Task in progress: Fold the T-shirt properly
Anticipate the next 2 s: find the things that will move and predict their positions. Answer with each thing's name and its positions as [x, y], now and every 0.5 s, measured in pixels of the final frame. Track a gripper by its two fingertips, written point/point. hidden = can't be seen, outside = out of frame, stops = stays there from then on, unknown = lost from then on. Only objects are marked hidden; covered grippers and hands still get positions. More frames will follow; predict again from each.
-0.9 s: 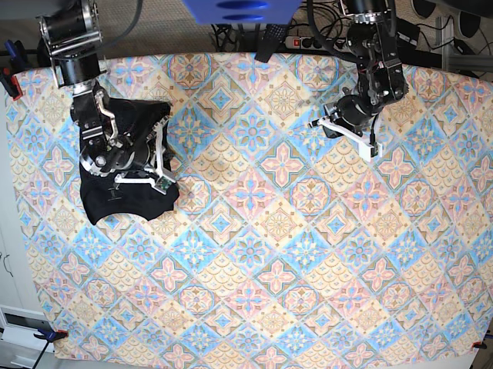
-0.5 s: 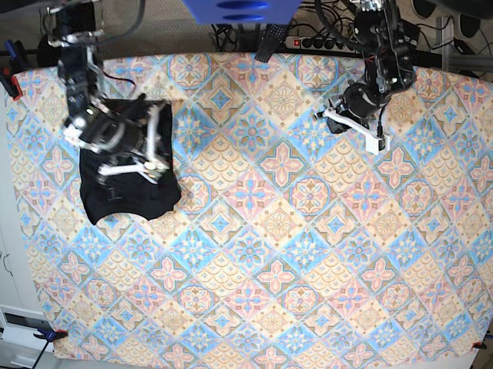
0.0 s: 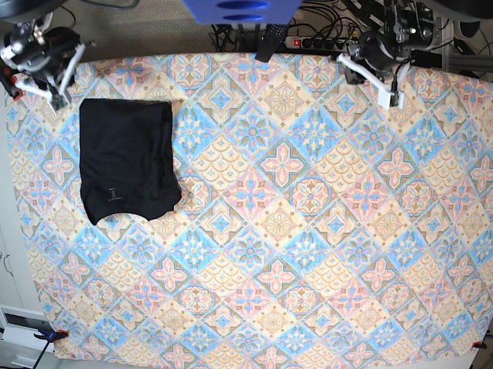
robot's left gripper: [353, 75]/[351, 75] [355, 19]/[353, 19] outside outside [330, 8]/[329, 7]
robot's right gripper: [66, 72]/[63, 74] outside/[62, 1] outside outside outside

